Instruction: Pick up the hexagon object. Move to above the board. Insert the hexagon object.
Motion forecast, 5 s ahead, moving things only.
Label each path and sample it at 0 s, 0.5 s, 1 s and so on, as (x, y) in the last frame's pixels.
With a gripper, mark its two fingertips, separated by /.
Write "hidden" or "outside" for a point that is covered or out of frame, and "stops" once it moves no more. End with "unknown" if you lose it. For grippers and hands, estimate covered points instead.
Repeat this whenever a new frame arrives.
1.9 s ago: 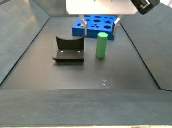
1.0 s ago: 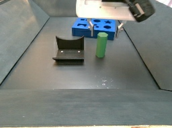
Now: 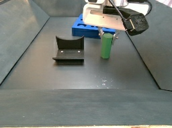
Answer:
green hexagonal peg: (107, 46) (108, 46) (109, 46) (109, 42) (109, 32) (110, 21) (111, 7) (111, 4) hidden hidden hidden
gripper: (101, 42)/(113, 44) (103, 41)/(112, 43) (105, 42)/(114, 44) (104, 39)/(113, 41) (104, 28)/(115, 30) (105, 13)/(117, 14) outside outside outside outside outside

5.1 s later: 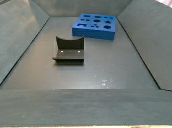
green hexagonal peg: hidden hidden hidden (102, 5) (105, 11) (107, 15) (109, 17) (109, 18) (108, 18) (110, 21) (111, 24)
gripper: outside outside outside outside (101, 9)/(109, 9) (103, 12)/(111, 12) (105, 14)/(112, 14) (105, 15)/(112, 14) (105, 15)/(112, 14) (106, 19)/(113, 18) (108, 22)/(115, 22)

